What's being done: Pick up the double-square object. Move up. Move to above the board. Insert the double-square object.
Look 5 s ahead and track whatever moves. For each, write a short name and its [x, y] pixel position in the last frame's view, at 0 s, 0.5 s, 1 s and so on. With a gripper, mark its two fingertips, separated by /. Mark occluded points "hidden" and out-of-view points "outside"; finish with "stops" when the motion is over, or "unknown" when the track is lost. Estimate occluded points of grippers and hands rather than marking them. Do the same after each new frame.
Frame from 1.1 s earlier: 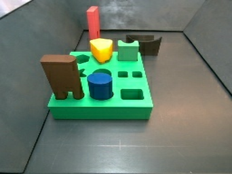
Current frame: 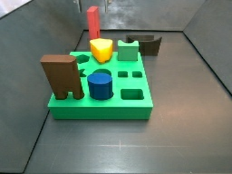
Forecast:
red double-square peg: [94, 28] [95, 28] [95, 28] [96, 25] [96, 18] [95, 8] [93, 0] [92, 0] hidden hidden [105, 1]
gripper: [106, 13]/[83, 13] [102, 20]/[92, 20] [101, 18]/[91, 18] [102, 16]/[92, 17] [102, 4]/[91, 4] outside outside outside outside outside outside

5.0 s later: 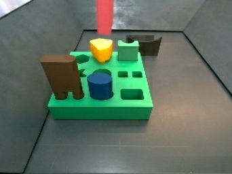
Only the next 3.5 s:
red double-square peg: [105, 1] [112, 6] [122, 11] [130, 20] [133, 31] [133, 39] [134, 45] [134, 50]
gripper: outside outside outside outside [142, 16]/[134, 11] [139, 31]/[136, 24] [139, 37]/[137, 30] [136, 47]/[134, 40]

